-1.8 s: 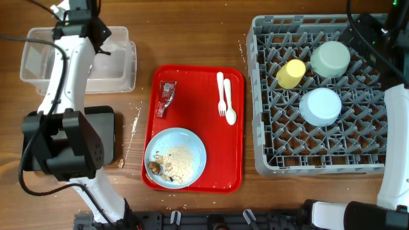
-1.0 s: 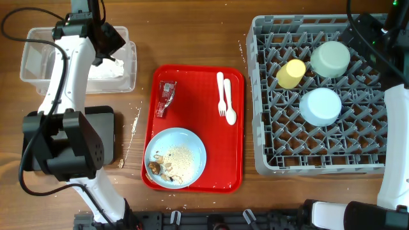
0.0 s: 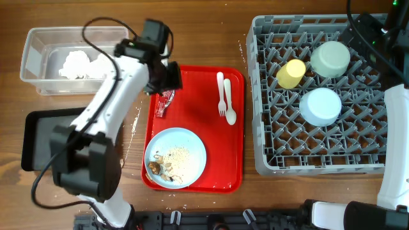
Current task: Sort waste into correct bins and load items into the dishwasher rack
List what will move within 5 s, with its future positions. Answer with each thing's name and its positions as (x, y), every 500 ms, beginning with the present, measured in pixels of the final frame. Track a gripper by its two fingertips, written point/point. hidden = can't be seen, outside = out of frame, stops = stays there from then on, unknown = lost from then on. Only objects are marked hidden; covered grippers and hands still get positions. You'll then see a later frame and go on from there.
red wrapper: (166, 98) (166, 98) (166, 98) (148, 94) (119, 86) (90, 78) (78, 75) stops
robot's left gripper: (162, 86)/(179, 83) (159, 95)/(174, 93) (160, 101)/(176, 100) (167, 102)/(167, 102) (114, 28)/(114, 28) (70, 56)/(80, 36) (44, 66)/(59, 32) (22, 104)/(37, 68) stops
robot's right gripper: (356, 27)/(389, 51) (356, 27)/(389, 51) (356, 27)/(389, 51) (356, 27)/(389, 51) (356, 27)/(389, 51) (356, 27)/(389, 51) (356, 27)/(389, 51) (346, 27)/(375, 53) (226, 48)/(259, 51) (207, 88)/(229, 88) (210, 96)/(227, 98)

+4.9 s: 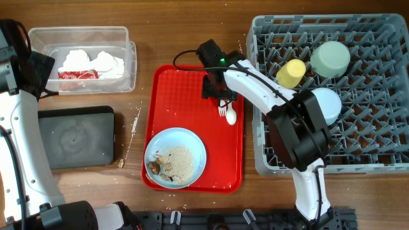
white plastic fork: (221, 95) (220, 95) (245, 78) (283, 53) (287, 59) (266, 86) hidden hidden hidden hidden hidden
white plastic spoon: (229, 103) (232, 102) (233, 102) (233, 102) (233, 102) (233, 102) (233, 102) (233, 102) (233, 102) (229, 104) (240, 92)
robot's right gripper: (209, 95)/(227, 96) (216, 97)/(221, 97) (229, 82)/(232, 83) (283, 51)/(287, 51) (294, 49)/(298, 49) (270, 70)/(275, 70) (249, 86)/(256, 86) (206, 94)/(227, 93) (219, 98)/(238, 98) (226, 104)/(230, 104) (244, 84)/(249, 84)

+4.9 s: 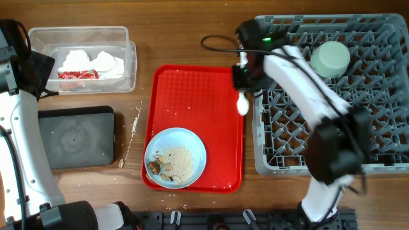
white plastic spoon: (242, 91) (228, 95) (221, 97) (221, 97) (222, 99) (215, 97) (207, 95) (201, 94) (201, 94) (201, 96) (213, 87)
robot's right gripper: (240, 90)/(244, 90) (274, 78)/(279, 78) (235, 76)/(253, 76) (213, 107)/(229, 110) (219, 110)/(226, 111) (222, 115)/(230, 117) (261, 80)/(269, 82) (237, 69)/(256, 67) (201, 102)/(215, 94) (195, 99)/(202, 93) (202, 93)/(203, 92)

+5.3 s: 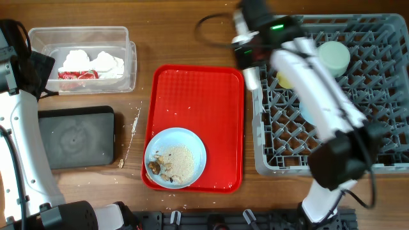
white plastic spoon: (247, 64) (256, 94) (265, 124) (267, 128) stops
robot's left gripper: (22, 104)/(37, 68) (22, 104)/(37, 68) (22, 104)/(37, 68) (22, 104)/(37, 68) (22, 104)/(37, 68) (84, 110)/(98, 78) (170, 131)/(191, 118) (192, 144)/(203, 134) (194, 146)/(200, 141) (198, 144)/(198, 144) (191, 141)/(191, 141)
robot's right gripper: (243, 60)/(244, 60) (268, 77)/(272, 77) (267, 92)/(274, 93) (303, 67)/(342, 81) (333, 60)/(367, 81) (327, 62)/(360, 82) stops

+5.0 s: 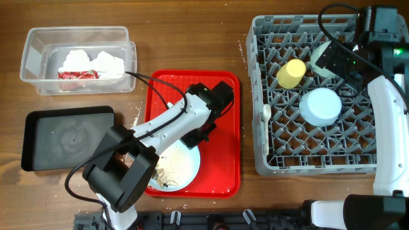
light blue plate: (169, 160) (157, 152) (132, 132) (95, 111) (72, 111) (68, 111) (61, 109) (58, 108) (81, 109) (134, 110) (173, 113)
rice and food scraps: (167, 167) (155, 159) (130, 141) (93, 120) (70, 121) (75, 136) (72, 143) stops
robot's left gripper: (191, 141)/(191, 141) (182, 135)/(182, 135) (155, 112)/(155, 112) (120, 86)/(120, 86) (86, 84)/(86, 84) (59, 84)/(59, 84) (46, 87)/(46, 87) (38, 89)/(38, 89) (43, 91)/(43, 91) (119, 84)/(119, 84) (208, 99)/(208, 99)
robot's right gripper: (327, 61)/(360, 81) (327, 61)/(360, 81) (327, 61)/(360, 81) (327, 61)/(360, 81) (327, 61)/(360, 81) (327, 61)/(360, 81) (327, 61)/(360, 81) (327, 61)/(360, 81) (327, 61)/(360, 81) (328, 59)/(360, 79) (329, 45)/(360, 66)

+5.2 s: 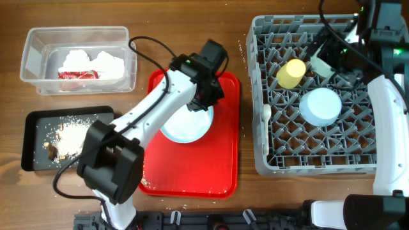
light blue plate: (185, 115) (185, 118) (185, 118) (192, 115) (194, 114) (194, 114) (193, 113) (191, 111) (270, 37) (273, 38) (277, 39)
robot's left gripper: (209, 103)/(211, 102) (183, 101)/(196, 94) (89, 100)/(107, 69) (78, 103)/(93, 70) stops
robot's right gripper: (310, 45)/(339, 66) (270, 52)/(298, 67) (197, 98)/(220, 93) (203, 107)/(216, 103) (203, 105)/(218, 101) (225, 89)/(230, 88) (214, 104)/(222, 101) (218, 108)/(218, 108) (297, 50)/(297, 50) (322, 51)/(322, 51) (307, 49)/(307, 49)

